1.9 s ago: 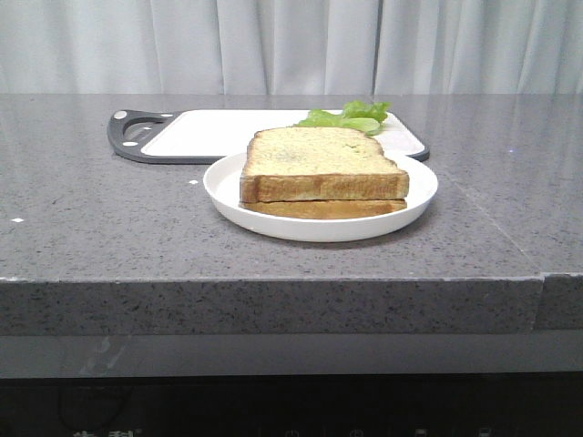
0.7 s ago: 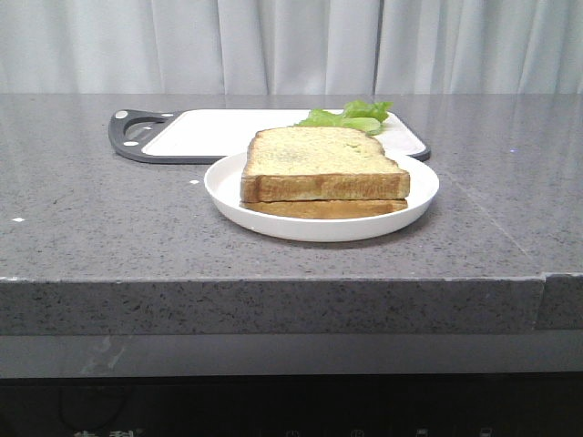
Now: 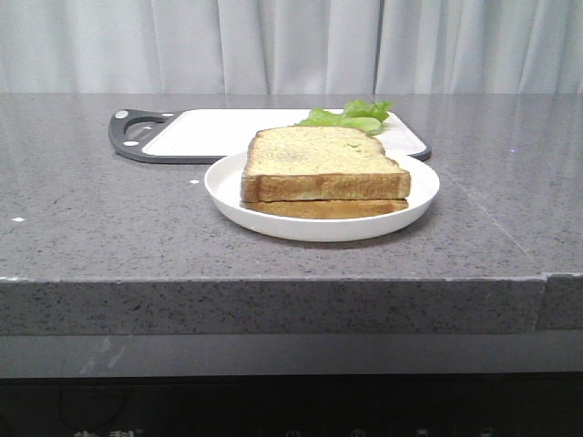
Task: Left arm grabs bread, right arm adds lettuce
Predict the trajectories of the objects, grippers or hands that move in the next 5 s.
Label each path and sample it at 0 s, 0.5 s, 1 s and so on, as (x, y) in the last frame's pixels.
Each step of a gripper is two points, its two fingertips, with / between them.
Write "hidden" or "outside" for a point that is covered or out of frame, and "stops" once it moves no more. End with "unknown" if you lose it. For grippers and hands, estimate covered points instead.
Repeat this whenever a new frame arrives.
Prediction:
slice of bread: (323, 165) (323, 165) (323, 165) (323, 165) (323, 165) (324, 165) (323, 159) (316, 135) (168, 51) (41, 42) (17, 46)
left gripper: outside outside outside outside (222, 63)/(143, 90) (302, 137)/(233, 162) (296, 142)/(247, 159) (281, 99)/(254, 108) outside outside outside
right gripper: outside outside outside outside outside outside outside outside (519, 0)/(545, 8) (421, 42)/(458, 56) (372, 87)/(407, 99)

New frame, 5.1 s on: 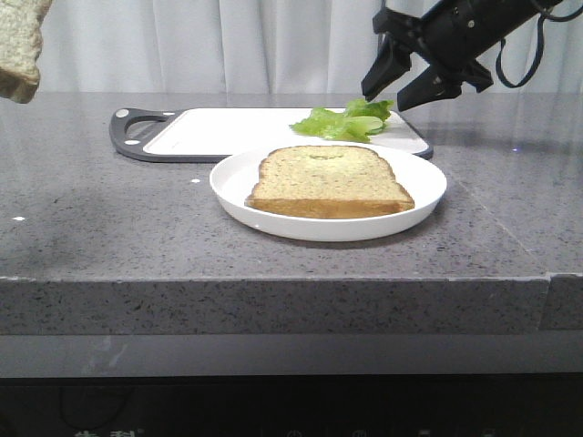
slice of bread: (17, 46) (16, 47) (14, 49) (14, 49) (14, 50) (14, 50) (35, 47) (92, 37) (236, 69) (338, 107) (327, 128)
green lettuce leaf: (344, 122) (326, 122) (320, 117) (305, 39) (315, 79) (323, 134) (318, 149) (320, 159) (320, 163) (318, 166) (317, 169)
left gripper: outside outside outside outside outside outside outside outside outside (289, 76)/(271, 92) (285, 93)/(253, 119)
right gripper: (366, 96)/(400, 106) (351, 106)/(357, 112) (353, 97)/(356, 103) outside (379, 88)/(381, 103) (375, 93)/(377, 109) (392, 91)/(402, 106) (457, 56)/(488, 73) outside outside outside

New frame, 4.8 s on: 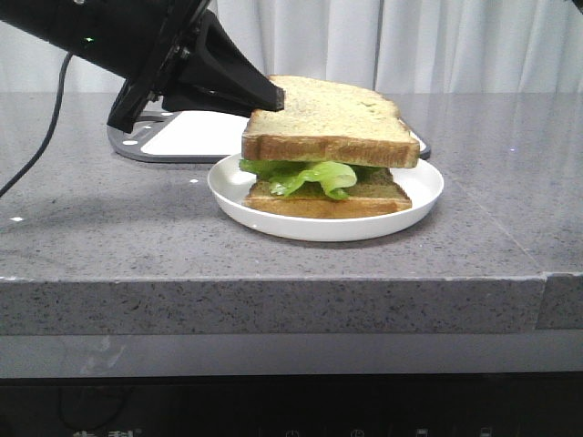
slice of bread: (328, 124) (326, 136) stops
left gripper: (280, 100)/(262, 116) (293, 82)/(237, 126) outside outside outside outside outside outside outside outside outside

